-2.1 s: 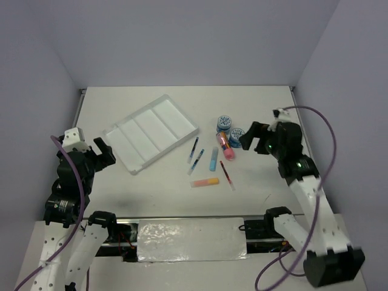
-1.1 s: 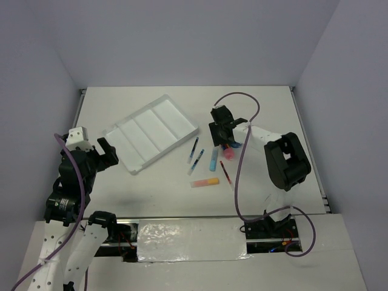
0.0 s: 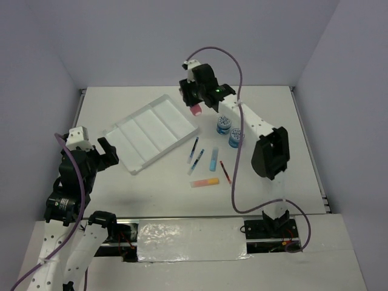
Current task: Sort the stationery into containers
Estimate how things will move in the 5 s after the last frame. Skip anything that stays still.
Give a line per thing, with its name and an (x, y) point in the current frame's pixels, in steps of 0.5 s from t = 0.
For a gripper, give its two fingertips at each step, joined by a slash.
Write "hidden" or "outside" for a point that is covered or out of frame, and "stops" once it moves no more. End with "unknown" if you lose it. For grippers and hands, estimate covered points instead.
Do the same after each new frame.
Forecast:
pink-capped marker tube: (190, 101) (179, 121) (175, 125) (181, 122) (183, 121) stops
blue round jar: (237, 138) (237, 138) (237, 138) (237, 138) (237, 136) (201, 129) (154, 122) (150, 118) (154, 119) stops
robot's left gripper: (91, 153)/(115, 146) (93, 153)/(116, 146) (94, 153)/(117, 147) (95, 153)/(118, 147) (96, 152)/(119, 147) (97, 152)/(120, 147) stops
robot's right gripper: (184, 100)/(193, 96) (169, 111)/(185, 104) (215, 109)/(236, 107) (229, 132)/(248, 131) (231, 138)/(246, 137) (182, 123)/(195, 118) (148, 119)/(159, 114) (145, 121)/(159, 114) (160, 98)/(180, 92) (221, 112)/(240, 113) (216, 123)/(233, 123)

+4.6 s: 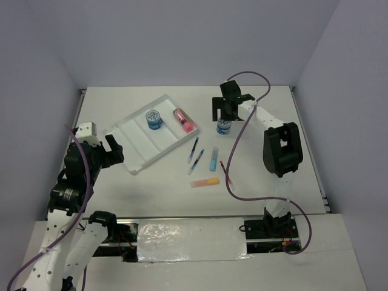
blue round jar: (224, 125) (224, 125) (215, 124) (158, 124) (165, 132) (165, 132) (165, 132) (165, 132) (165, 132) (165, 132) hidden
blue highlighter: (214, 159) (214, 159) (214, 159) (214, 159) (214, 159) (214, 159) (214, 159) (213, 159) (212, 159) (193, 153) (145, 141)
robot's right gripper: (218, 119)/(236, 119) (216, 124)/(233, 124) (212, 123)/(226, 123) (152, 127)/(165, 122) (157, 133)/(174, 126) (181, 125)/(202, 124) (207, 154)/(222, 155) (207, 153)/(218, 155) (208, 154)/(215, 155) (207, 152)/(213, 152) (140, 136)/(144, 134)

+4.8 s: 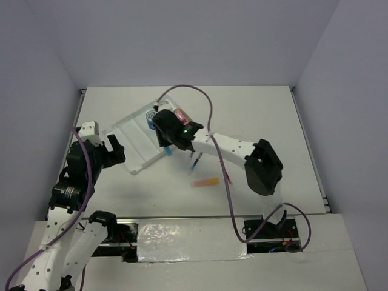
blue highlighter: (165, 144) (143, 143) (142, 147) (140, 150) (140, 150) (140, 150) (140, 150) (140, 150) (140, 150) hidden (140, 150)
orange highlighter: (205, 182) (205, 182) (205, 182) (205, 182) (205, 182) (205, 184) (187, 173) (151, 144) (148, 142) hidden (147, 149)
robot's left gripper: (100, 151)/(123, 146) (100, 151)/(123, 146) (100, 151)/(123, 146) (100, 151)/(123, 146) (102, 151)/(125, 147) (103, 151)/(126, 147) (103, 151)/(126, 147) (101, 151)/(124, 147) (101, 151)/(124, 147) (143, 147)/(164, 149) (195, 140)/(203, 143)
robot's right gripper: (161, 139)/(166, 137) (134, 137)/(142, 131) (159, 140)/(179, 134) (196, 158)/(210, 169) (200, 173)/(212, 185) (206, 183)/(207, 184) (160, 164)/(166, 164) (137, 137)/(141, 134) (134, 147)/(147, 134) (209, 125)/(230, 125) (222, 152)/(240, 151)

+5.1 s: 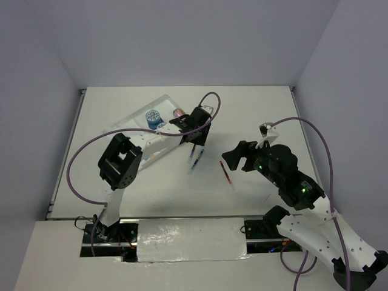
dark blue pen: (193, 150) (193, 150) (190, 151) (172, 150) (119, 147) (124, 147) (124, 146) (124, 146) hidden (124, 146) (124, 146)
blue pen: (196, 162) (196, 162) (196, 162) (196, 162) (196, 162) (196, 162) (196, 162) (196, 162) (193, 165) (136, 145) (126, 142)
robot's left gripper: (196, 139)/(204, 142) (191, 141)/(198, 143) (193, 147)/(194, 147) (174, 132)/(174, 132) (113, 142)/(113, 141) (112, 147)/(123, 138) (188, 140)/(203, 144) (192, 152)/(202, 157) (196, 161)/(196, 161) (130, 131)/(131, 131) (117, 139)/(119, 136)
robot's right gripper: (222, 153)/(240, 151) (220, 158)/(237, 155) (220, 160)/(238, 157) (221, 160)/(238, 156) (220, 162)/(237, 158) (220, 162)/(238, 158) (227, 160)/(246, 158) (230, 160)/(249, 158) (230, 161)/(248, 158) (225, 163)/(243, 160) (220, 166)/(239, 163)

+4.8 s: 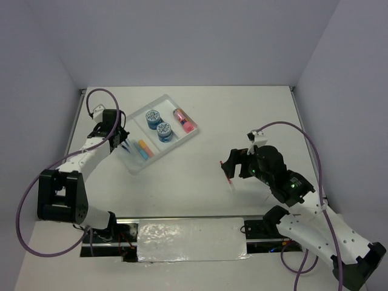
red pen: (227, 175) (227, 175) (227, 175) (209, 173) (173, 165) (157, 162) (147, 153) (130, 147) (122, 151) (121, 154) (121, 155)
robot's left gripper: (120, 136)/(122, 135) (115, 145)/(125, 136) (109, 138)/(124, 126) (111, 139)/(130, 131) (146, 150)/(155, 151) (152, 150)/(154, 150) (150, 147)/(151, 147) (121, 136)/(121, 136) (110, 143)/(123, 131) (105, 132)/(124, 121) (75, 154)/(100, 146)
robot's right gripper: (222, 165)/(240, 161) (219, 169)/(239, 166) (221, 169)/(234, 167) (219, 172)/(219, 172) (165, 155)/(165, 155) (154, 158)/(154, 158) (152, 159)/(156, 156) (187, 152)/(201, 151) (199, 158)/(212, 154) (223, 147)/(242, 141) (265, 151)/(289, 150)

